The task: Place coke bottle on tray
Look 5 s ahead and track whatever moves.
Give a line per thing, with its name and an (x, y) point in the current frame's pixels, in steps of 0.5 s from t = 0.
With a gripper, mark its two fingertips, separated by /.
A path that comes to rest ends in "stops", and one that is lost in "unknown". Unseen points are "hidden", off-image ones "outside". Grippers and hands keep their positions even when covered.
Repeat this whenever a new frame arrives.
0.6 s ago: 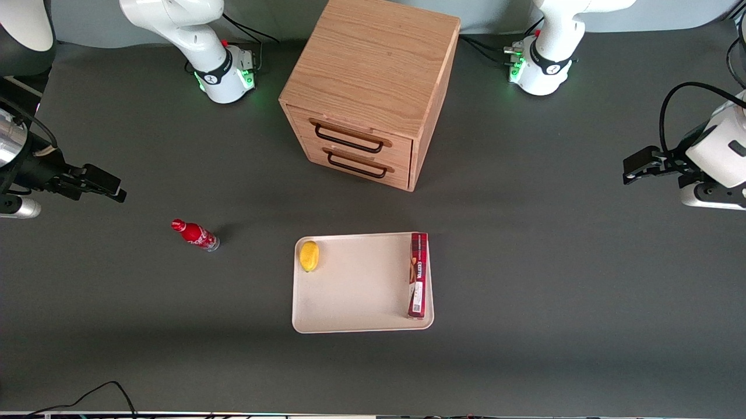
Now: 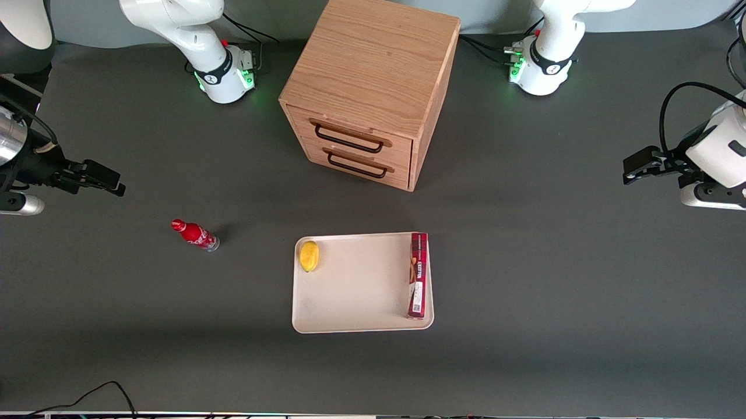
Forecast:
red coke bottle: (196, 235) (196, 235) (196, 235) (196, 235) (196, 235) (167, 218) (138, 202) (138, 200) (232, 238) (283, 269) (301, 296)
gripper: (81, 189)/(123, 192) (120, 207)/(157, 207) (149, 224)/(183, 223) (159, 225)/(191, 223) (174, 225)/(185, 224) (154, 215)/(166, 214) (96, 179)/(111, 179) (100, 188)/(116, 188) (217, 226)/(231, 228) (264, 259)/(278, 260) (286, 285)/(299, 287)

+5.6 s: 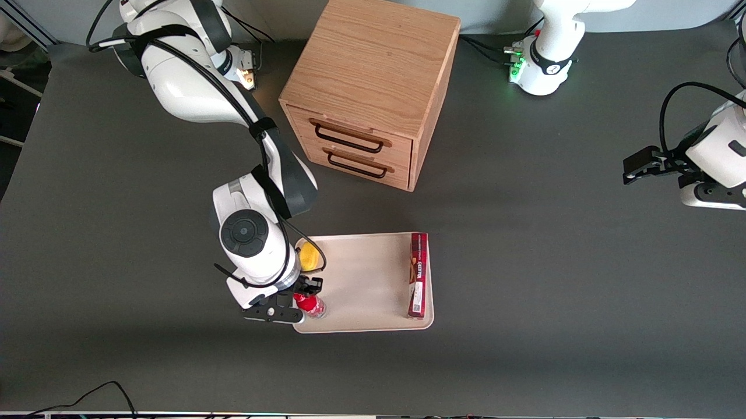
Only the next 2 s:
gripper: (294, 292)/(306, 293) (279, 295)/(312, 298) (245, 277)/(284, 282) (169, 221)/(211, 222) (100, 167)/(144, 166)

